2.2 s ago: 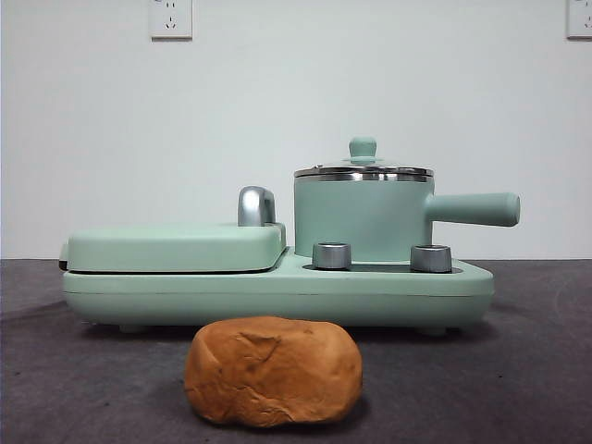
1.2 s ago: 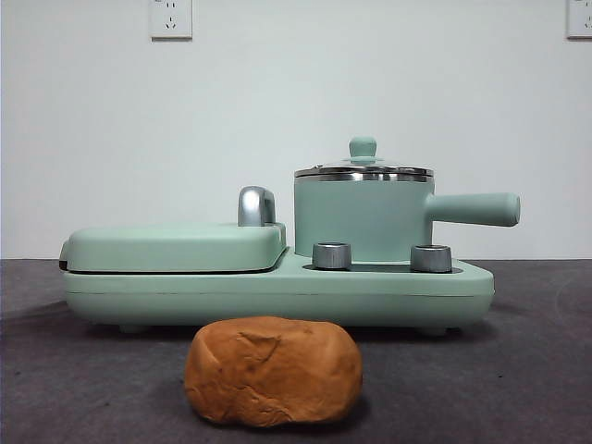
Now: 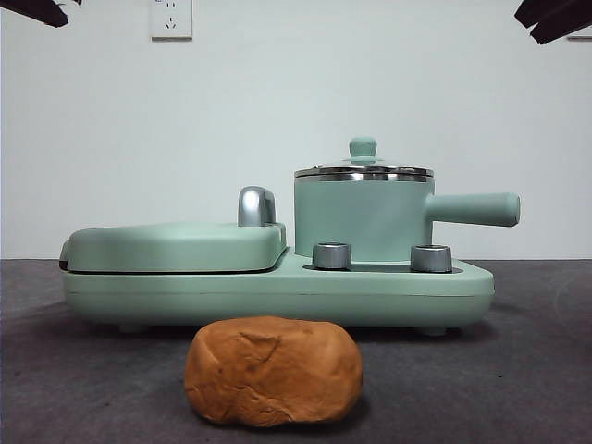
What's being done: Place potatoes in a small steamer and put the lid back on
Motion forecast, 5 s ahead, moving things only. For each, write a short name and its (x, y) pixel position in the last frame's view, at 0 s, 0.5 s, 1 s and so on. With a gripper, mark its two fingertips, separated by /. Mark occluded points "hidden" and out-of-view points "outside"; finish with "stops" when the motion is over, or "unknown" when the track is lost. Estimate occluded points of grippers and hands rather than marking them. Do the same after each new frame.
glass lid with green knob: (364, 162) (364, 162) (364, 162) (364, 162) (364, 162) (364, 162) (364, 162) (364, 162) (364, 159) (349, 128) (325, 74)
left gripper: (64, 23)/(80, 4) (130, 51)/(152, 30) (246, 92)/(275, 79) (316, 122)/(345, 112) (344, 137)/(372, 129) (348, 149)/(377, 142) (348, 156)/(377, 151) (354, 156)/(377, 151) (363, 151)/(378, 147) (350, 114)/(364, 110) (326, 53)/(340, 48)

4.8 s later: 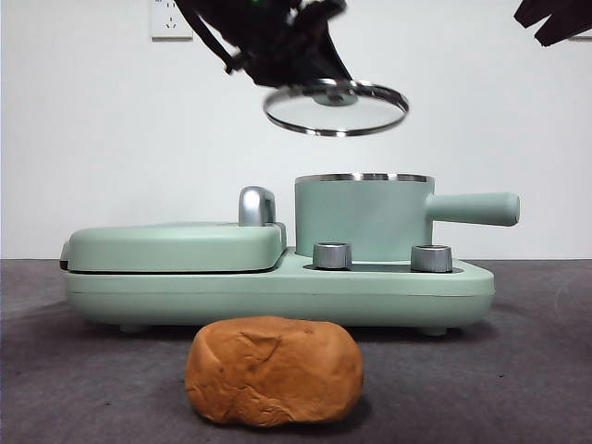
glass lid with green knob: (336, 104) (300, 42) (230, 62) (198, 42) (194, 37) stops
brown potato: (273, 372) (273, 372) (273, 372) (273, 372) (273, 372) (279, 356) (363, 239) (412, 102) (383, 134) (371, 179) hidden
left gripper: (338, 84)/(352, 80) (300, 19)/(314, 13) (231, 34)/(246, 27) (204, 16)/(221, 10) (202, 11)/(218, 5) stops
right gripper: (518, 21)/(539, 43) (512, 25)/(534, 48) (480, 48)/(506, 80) (374, 160)/(397, 176) (279, 283)/(326, 265) (297, 345)/(330, 325) (377, 218)/(411, 211) (417, 81)/(458, 84) (383, 119)/(416, 118) (369, 168)/(395, 167) (361, 178)/(393, 177)

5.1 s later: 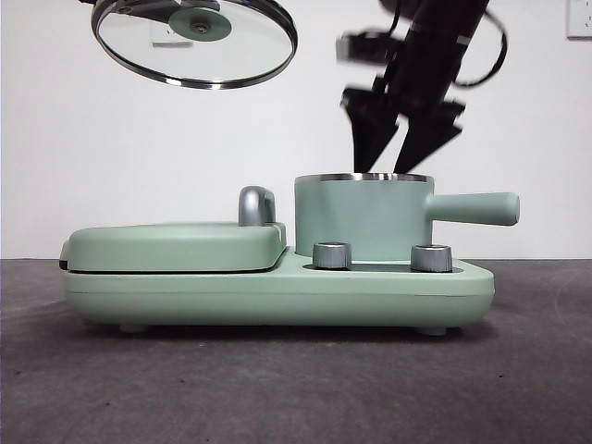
glass lid with green knob: (194, 37) (194, 37) (227, 67) (290, 114) (343, 150) (360, 162) stops
left gripper: (202, 11)/(218, 5) (202, 12)/(218, 6) (231, 41)/(247, 35) (292, 92)/(307, 87) (344, 135)/(358, 130) (360, 152)/(374, 148) (363, 154)/(377, 150) (366, 155)/(380, 151) (355, 155)/(379, 150) (273, 146)/(303, 134) (160, 131)/(191, 111)
right gripper: (359, 178)/(394, 177) (438, 62)/(484, 72) (543, 82)/(567, 94) outside outside outside outside outside outside outside (492, 145)/(543, 162)

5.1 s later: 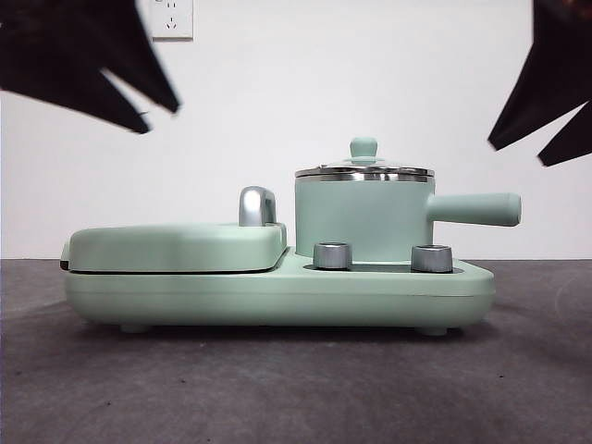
left gripper: (146, 130)/(177, 108) (135, 117)/(145, 109) (132, 115)/(141, 107) (82, 90)/(91, 83) outside outside outside outside outside outside outside
right gripper: (492, 145)/(543, 162) (487, 141)/(503, 147) (478, 117)/(485, 124) (476, 115)/(482, 123) (474, 111)/(480, 119) (487, 101)/(493, 108) (507, 94)/(512, 102) outside outside outside outside

